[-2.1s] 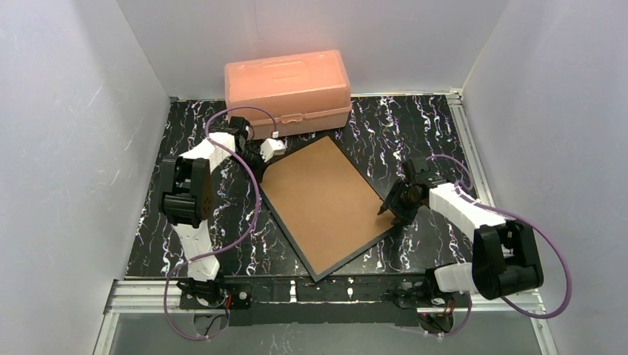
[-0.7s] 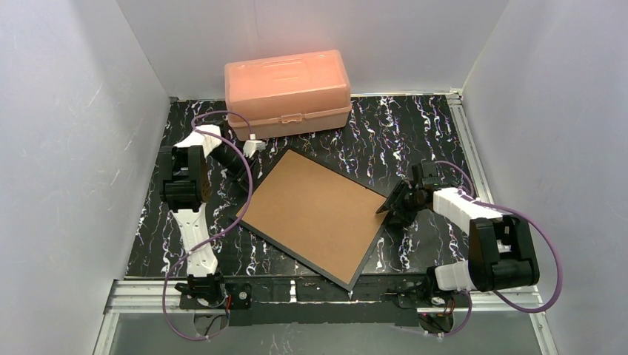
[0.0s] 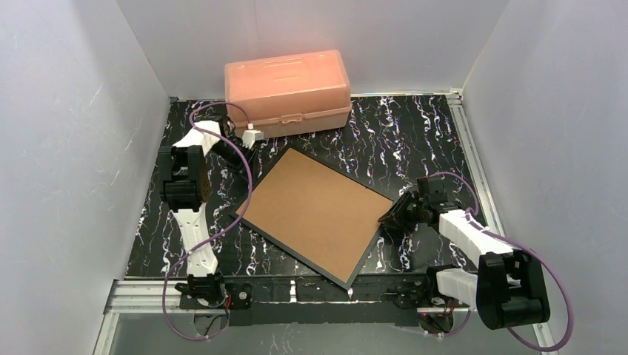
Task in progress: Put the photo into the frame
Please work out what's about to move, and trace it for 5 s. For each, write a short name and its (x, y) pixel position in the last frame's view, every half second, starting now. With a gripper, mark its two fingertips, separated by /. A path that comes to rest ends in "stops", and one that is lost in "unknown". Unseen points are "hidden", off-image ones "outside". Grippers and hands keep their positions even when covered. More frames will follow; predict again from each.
left gripper: (242, 177)/(251, 170) (242, 174)/(251, 166) (242, 172)/(251, 165) (242, 174)/(251, 166) (242, 175)/(251, 167) (243, 179)/(252, 171) (243, 184)/(253, 175) (243, 187)/(253, 178) stops
right gripper: (378, 221)/(388, 232) (376, 219)/(386, 231) (375, 219)/(385, 230) (374, 219)/(384, 231) (371, 220)/(381, 232) (373, 224)/(382, 236) (374, 228)/(383, 239) (371, 234)/(381, 244) (362, 249)/(373, 257) (358, 255)/(371, 262) (358, 258)/(372, 264)

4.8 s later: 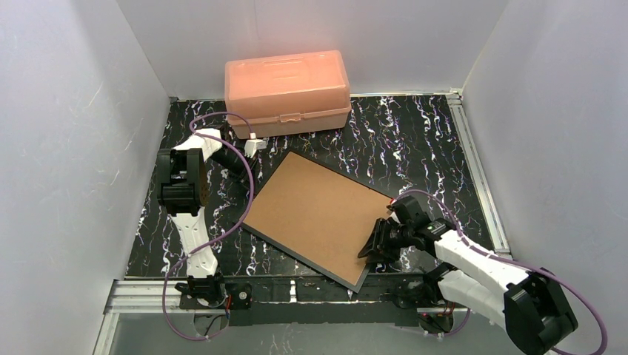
black picture frame with brown backing: (321, 218) (321, 218) (321, 218) (321, 218) (321, 218) (321, 218) (321, 218) (318, 215) (313, 208) (308, 204) (306, 204)
left gripper: (244, 191)/(254, 182) (244, 191)/(254, 182) (244, 191)/(254, 182) (244, 191)/(254, 182) (244, 191)/(254, 182) (244, 192)/(253, 183) (238, 196)/(248, 188) (236, 204)/(245, 197) (238, 216)/(248, 208) (237, 216)/(247, 208) (229, 186)/(239, 179)
right gripper: (357, 257)/(371, 263) (360, 260)/(373, 266) (359, 260)/(372, 266) (358, 261)/(370, 267) (356, 262)/(368, 268) (354, 245)/(369, 253) (359, 238)/(378, 248) (362, 226)/(382, 235) (357, 199)/(377, 208) (356, 185)/(376, 193) (360, 202)/(382, 214)

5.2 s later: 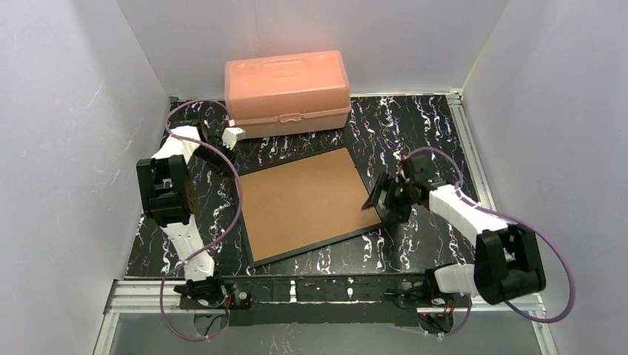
black picture frame with brown backing: (305, 204) (306, 205) (308, 205) (314, 203) stops
left gripper: (227, 177)/(237, 170) (229, 177)/(238, 170) (230, 183)/(240, 176) (234, 194)/(243, 186) (237, 186)/(246, 178) (241, 185)/(250, 177) stops
right gripper: (362, 208)/(384, 222) (359, 223)/(377, 236) (354, 215)/(371, 232) (361, 202)/(376, 219) (374, 194)/(389, 209) (373, 194)/(385, 209) (372, 193)/(381, 209) (372, 192)/(381, 204) stops

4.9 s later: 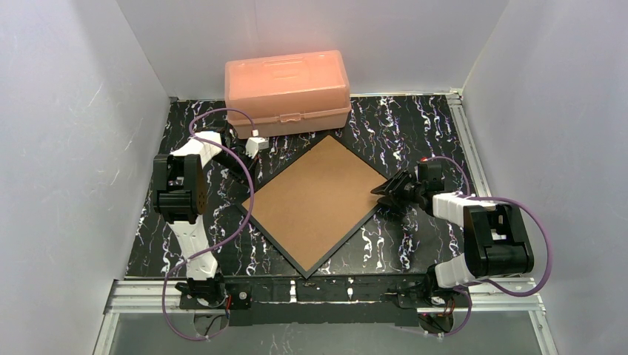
right gripper: (370, 191)/(378, 202) (366, 188)/(376, 199) (362, 186)/(375, 196) (333, 231)/(341, 241) (317, 255)/(322, 265) (315, 256)/(321, 265) (312, 257)/(320, 266) (311, 256)/(319, 264) (313, 250)/(322, 257) (315, 243)/(327, 249) (316, 245)/(327, 251)

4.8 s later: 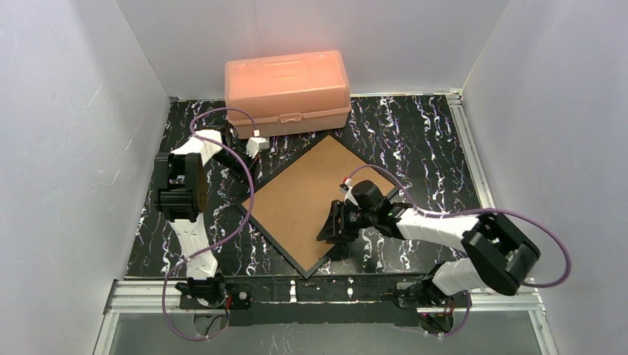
black picture frame with brown backing: (318, 202) (318, 202) (318, 202) (318, 202) (318, 202) (318, 202) (317, 205) (301, 220) (288, 211) (278, 207) (277, 207)
left gripper: (244, 185)/(253, 177) (244, 185)/(253, 177) (244, 185)/(253, 177) (244, 187)/(254, 179) (242, 197)/(251, 190) (237, 200)/(247, 192) (245, 212)/(255, 204) (241, 233)/(251, 226) (239, 235)/(249, 227) (240, 219)/(251, 209) (209, 167)/(219, 161)
right gripper: (317, 239)/(330, 243) (314, 253)/(322, 262) (311, 254)/(320, 261) (306, 248)/(322, 252) (338, 234)/(362, 241) (346, 224)/(367, 234) (350, 213)/(369, 219) (335, 208)/(355, 211) (313, 184)/(332, 187) (306, 188)/(325, 191) (323, 220)/(343, 224)

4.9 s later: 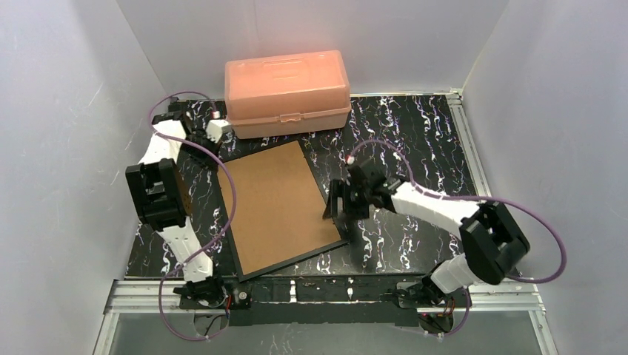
black picture frame with brown backing: (278, 207) (276, 206) (275, 206) (275, 212) (278, 216) stops
left gripper: (210, 168)/(220, 162) (206, 162)/(216, 157) (201, 156)/(211, 151) (205, 172)/(214, 166) (208, 181)/(217, 175) (210, 188)/(220, 181) stops
right gripper: (324, 218)/(343, 222) (321, 229)/(341, 235) (319, 239)/(338, 248) (330, 225)/(350, 238) (339, 213)/(358, 224) (345, 205)/(363, 216) (336, 215)/(353, 225) stops

